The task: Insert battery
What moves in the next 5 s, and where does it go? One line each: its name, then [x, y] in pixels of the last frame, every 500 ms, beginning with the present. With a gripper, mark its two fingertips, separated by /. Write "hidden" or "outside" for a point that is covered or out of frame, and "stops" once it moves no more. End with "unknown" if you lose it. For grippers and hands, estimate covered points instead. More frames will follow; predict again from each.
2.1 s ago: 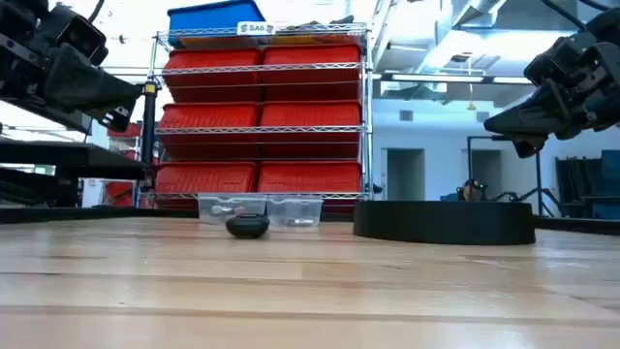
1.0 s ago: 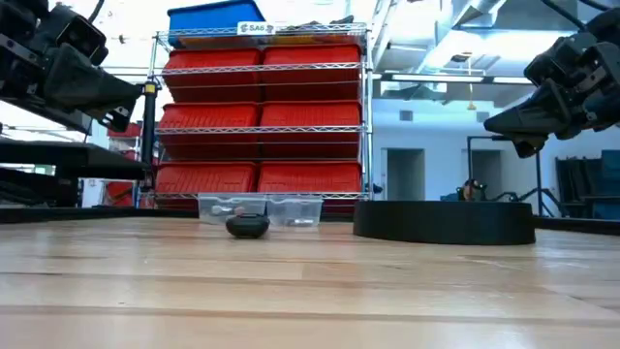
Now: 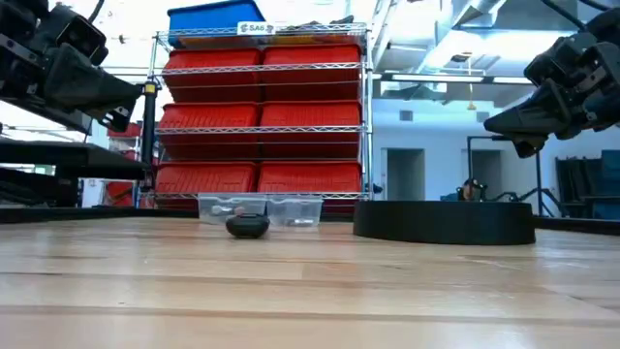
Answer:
left gripper: [142, 91]/[139, 94] [142, 91]/[139, 94] [142, 91]/[139, 94] [145, 77]/[136, 92] [150, 41]/[129, 88] [155, 12]/[124, 85] outside outside outside outside [257, 105]/[295, 90]

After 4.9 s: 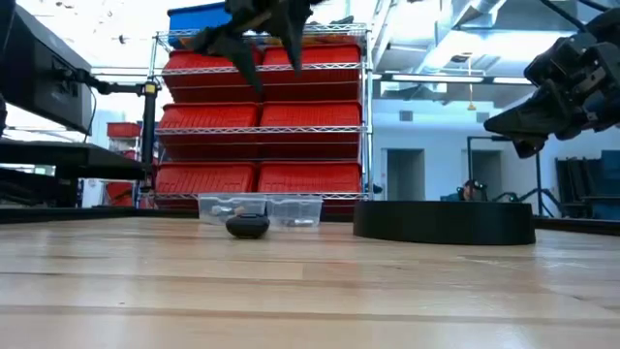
black remote control: [248, 226] [248, 226] [248, 226] [250, 226] [252, 225] [269, 214] [291, 224] [295, 227] stops
black battery cover: [249, 217] [249, 217] [249, 217] [255, 218] [274, 218] [294, 209] [311, 218] [314, 220] [314, 220] [314, 220] [308, 220]
left gripper: [261, 91]/[298, 73] [243, 161]/[284, 158] [235, 197]/[279, 199] [235, 220]/[280, 226] [235, 222]/[277, 229] [255, 213]/[288, 223] [314, 142]/[333, 141] [320, 131]/[337, 127] [308, 138]/[327, 135] [310, 189]/[324, 189] [317, 219]/[326, 218]

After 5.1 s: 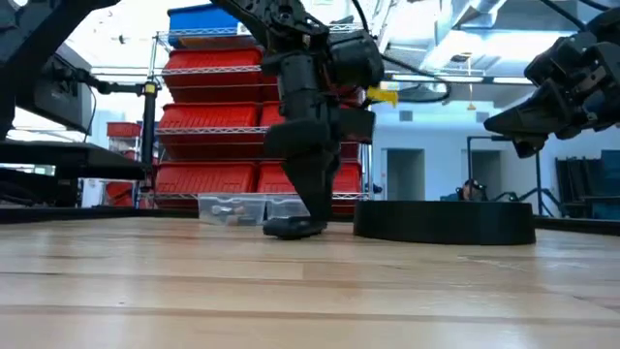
black remote control: [294, 228] [267, 225] [271, 226] [283, 225] [295, 224] [298, 225] [300, 225] [300, 226] [300, 226] [300, 226] [298, 214]
black battery cover: [307, 220] [281, 217] [290, 220] [305, 220] [320, 220] [326, 221] [329, 222] [331, 222] [331, 222] [331, 222] [329, 211]
left gripper: [319, 223]/[326, 222] [263, 218]/[266, 215] [255, 195]/[271, 198] [268, 210]/[280, 214] [281, 225]/[288, 230] [282, 215]/[291, 221] [279, 198]/[293, 207] [270, 198]/[287, 205] [257, 220]/[275, 222] [261, 234]/[275, 230] [264, 223]/[274, 219]

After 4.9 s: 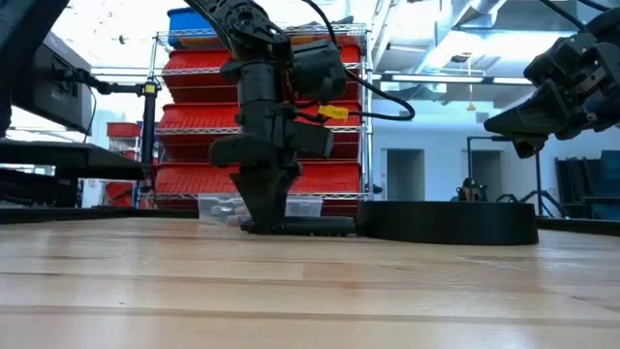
black remote control: [299, 226] [296, 162] [303, 85] [318, 59] [318, 45] [316, 40] [318, 42] [323, 45] [328, 47] [366, 43] [358, 31]
black battery cover: [330, 222] [325, 157] [329, 74] [342, 45] [341, 32] [339, 27] [340, 29] [345, 33] [351, 36] [387, 29] [381, 18]
left gripper: [264, 234]/[275, 230] [262, 174]/[271, 172] [271, 105]/[279, 101] [292, 82]/[298, 76] [292, 66]/[298, 61] [292, 61]/[297, 56] [294, 62]/[299, 57] [299, 64]/[304, 59] [303, 66]/[309, 61] [282, 77]/[286, 71] [314, 12]/[319, 7]
right gripper: [484, 124]/[488, 128] [484, 124]/[488, 128] [489, 108]/[487, 113] [492, 40]/[472, 52] [426, 13]/[428, 43] [374, 1]/[372, 37] [353, 7]/[346, 37] [346, 18]/[345, 41] [340, 30]/[344, 45] [372, 24]/[376, 38] [368, 12]/[372, 27]

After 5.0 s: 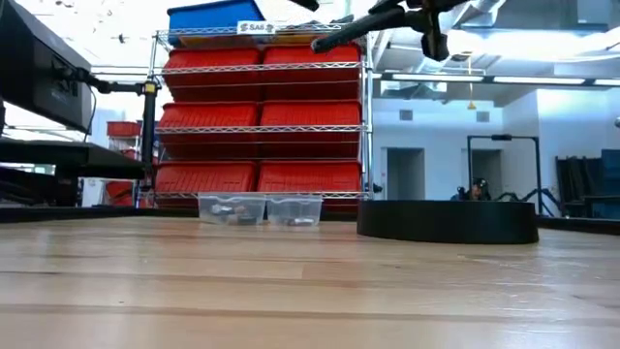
black remote control: [358, 31] [356, 20] [355, 19] [355, 24] [353, 26] [355, 29] [359, 25] [337, 45] [321, 57] [303, 103] [299, 219]
black battery cover: [381, 18] [377, 9] [376, 7] [376, 13] [375, 14] [378, 18] [383, 16] [383, 62] [436, 176] [449, 195] [449, 197]
left gripper: [314, 12]/[319, 7] [327, 26]/[340, 19] [337, 27]/[350, 21] [340, 38]/[348, 33] [337, 40]/[346, 35] [337, 43]/[344, 38] [341, 38]/[349, 33] [319, 55]/[326, 50] [301, 66]/[309, 61] [270, 92]/[278, 88] [233, 129]/[238, 123]
right gripper: [368, 12]/[372, 27] [365, 2]/[369, 18] [365, 1]/[369, 17] [364, 6]/[368, 23] [358, 7]/[364, 32] [361, 12]/[365, 28] [373, 3]/[376, 20] [386, 3]/[389, 22] [401, 15]/[405, 33] [418, 45]/[424, 69] [416, 67]/[421, 105]

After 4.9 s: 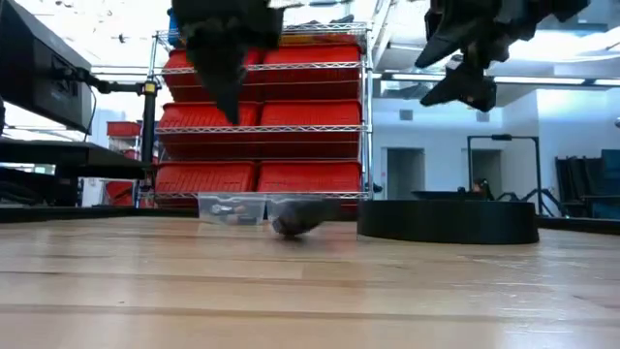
black remote control: [305, 216] [275, 231] [281, 231] [285, 231] [285, 224] [280, 205] [279, 140] [285, 37] [289, 4] [294, 40] [301, 99]
left gripper: [233, 125]/[238, 120] [232, 143]/[237, 137] [266, 145]/[275, 132] [263, 181]/[278, 175] [253, 203]/[272, 202] [236, 204]/[253, 202] [225, 158]/[243, 160] [232, 66]/[249, 67] [236, 34]/[252, 31] [228, 55]/[241, 51] [215, 91]/[223, 85]
right gripper: [416, 65]/[420, 103] [418, 77]/[423, 114] [449, 58]/[454, 104] [483, 24]/[494, 103] [499, 16]/[510, 102] [486, 48]/[493, 104] [441, 34]/[445, 67] [373, 0]/[378, 12] [341, 0]/[347, 1] [332, 26]/[338, 35] [329, 69]/[337, 89]

